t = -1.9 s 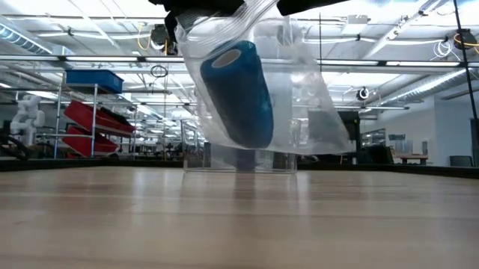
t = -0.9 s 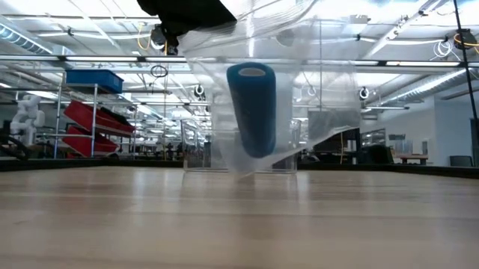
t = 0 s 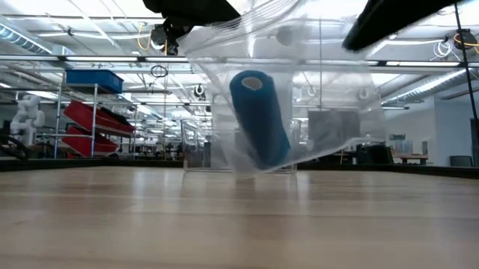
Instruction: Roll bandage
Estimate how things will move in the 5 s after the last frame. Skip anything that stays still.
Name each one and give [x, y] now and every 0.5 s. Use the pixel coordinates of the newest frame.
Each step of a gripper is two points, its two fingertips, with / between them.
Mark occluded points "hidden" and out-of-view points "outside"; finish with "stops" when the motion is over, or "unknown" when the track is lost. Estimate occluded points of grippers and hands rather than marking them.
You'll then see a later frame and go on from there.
blue bandage roll: [260, 119] [263, 130] [263, 132] [250, 131] [259, 127] [275, 123] [315, 124] [355, 124] [384, 139] [395, 177] [395, 177]
clear zip bag: [281, 84] [283, 85] [280, 92] [268, 96] [281, 85] [298, 77] [328, 79] [358, 80] [365, 102] [335, 155] [335, 155]
robot's left gripper: [238, 24]/[238, 24] [235, 29]/[235, 29] [237, 35]/[237, 35] [238, 36]/[238, 36] [238, 36]/[238, 36] [235, 35]/[237, 29] outside [214, 35]/[211, 28] [230, 108]/[231, 104] [229, 109]/[230, 105] [215, 118]/[214, 114]
robot's right gripper: [351, 47]/[345, 47] [302, 41]/[301, 39] [278, 19]/[289, 24] [270, 36]/[284, 24] [280, 24]/[280, 24] outside outside outside outside outside/[333, 0] [359, 116]/[315, 107]

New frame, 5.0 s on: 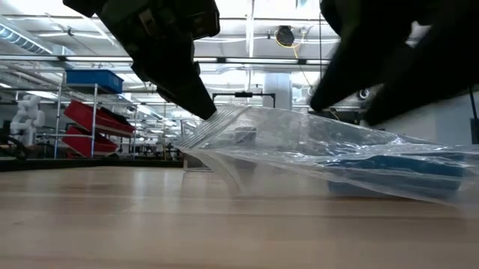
blue bandage roll: [395, 177] [382, 172] [384, 169] [384, 142] [380, 79] [379, 27] [385, 14] [391, 9] [375, 38] [328, 112] [302, 124]
clear zip bag: [335, 155] [328, 158] [345, 157] [359, 129] [367, 64] [376, 10] [383, 5] [387, 4] [378, 21] [351, 61] [352, 78]
robot's left gripper: [215, 118]/[214, 114] [216, 118]/[215, 114] [216, 118]/[215, 113] [216, 118]/[215, 114] [218, 114]/[216, 110] [256, 66]/[259, 62] [262, 38]/[261, 33] [267, 32]/[268, 19] [274, 7]/outside [251, 43]/[251, 43] [230, 66]/[230, 66]
robot's right gripper: [359, 116]/[315, 107] [347, 218]/[305, 153] [358, 190]/[356, 186] [361, 76]/[361, 76] outside outside outside outside outside outside outside

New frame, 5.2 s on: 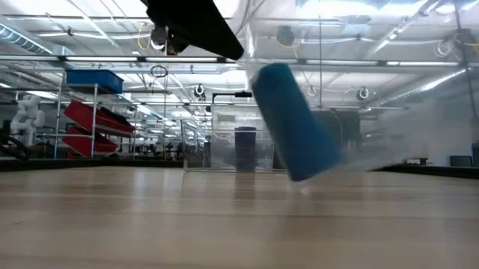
blue bandage roll: [294, 123] [262, 121] [257, 131] [255, 137] [253, 138] [247, 131] [251, 137] [257, 140] [267, 145] [281, 147] [290, 155]
clear zip bag: [356, 82] [337, 87] [311, 88] [301, 93] [288, 94] [286, 88] [286, 88] [286, 90] [291, 92] [308, 92] [299, 90]
robot's left gripper: [240, 56]/[240, 56] [231, 48]/[231, 48] [226, 65]/[226, 65] [224, 66]/[225, 65] [210, 68]/[210, 67] [219, 49]/[219, 49] [221, 49]/[220, 45] [221, 48]/[221, 47] [223, 45]/[223, 45] [229, 41]/[229, 41] [225, 42]/[225, 42]
robot's right gripper: outside outside outside [270, 52]/[273, 55] [279, 28]/[279, 28] [293, 37]/[293, 37] [301, 29]/[301, 29] [283, 10]/[283, 10] outside [230, 23]/[231, 20] [248, 31]/[247, 31]

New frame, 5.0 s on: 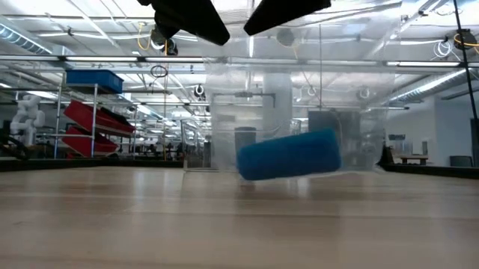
blue bandage roll: [290, 155] [297, 163] [308, 157] [319, 152] [330, 146] [317, 153] [305, 159] [292, 165] [292, 166] [307, 170] [282, 169]
clear zip bag: [299, 90] [315, 90] [324, 88] [332, 86] [341, 84] [324, 88] [307, 93] [290, 97] [290, 97] [314, 95] [289, 96]
robot's left gripper: [225, 42]/[225, 42] [221, 42]/[221, 40] [229, 38]/[229, 37] [231, 38]/[231, 29] [250, 13]/outside [250, 12]/[250, 3] [246, 6]/[246, 5] [245, 7]/[245, 7] [245, 6]/[245, 6] [243, 7]/[243, 7] [223, 6]/[223, 6]
robot's right gripper: [248, 31]/[247, 31] [279, 27]/[279, 27] [276, 19]/[276, 19] outside outside outside outside outside outside/[253, 7] [264, 8]/[264, 8] [295, 26]/[295, 26]

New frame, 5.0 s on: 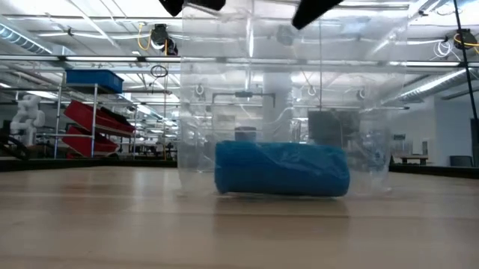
blue bandage roll: [282, 169] [267, 166] [266, 159] [257, 162] [253, 166] stops
clear zip bag: [289, 96] [281, 94] [283, 87] [266, 93] [260, 97] [266, 96] stops
robot's left gripper: [223, 6]/[223, 6] [208, 15]/[208, 15] [209, 10]/[209, 10] [202, 5]/[202, 5] [202, 7]/[202, 7] [204, 3]/[204, 3] stops
robot's right gripper: [295, 26]/[295, 26] [345, 13]/[345, 13] outside [345, 30]/[338, 38] outside outside outside/[215, 10] [225, 8]/[224, 13] [237, 22]/[237, 22] [246, 23]/[244, 27] outside/[245, 9]

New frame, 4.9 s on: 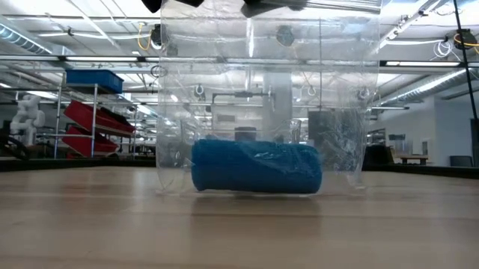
blue bandage roll: [257, 167] [254, 167] [254, 167] [254, 167] [252, 167] [251, 167] [249, 167] stops
robot's right gripper: [246, 2]/[244, 14] [253, 8]/[252, 13] [254, 5]/[251, 16] [249, 17]/[246, 24] [246, 20]/[246, 21] [250, 18]/[250, 18] [237, 3]/[234, 12] [245, 24]/[245, 24] [274, 33]/[271, 36] [287, 23]/[283, 25] [294, 15]/[291, 15]

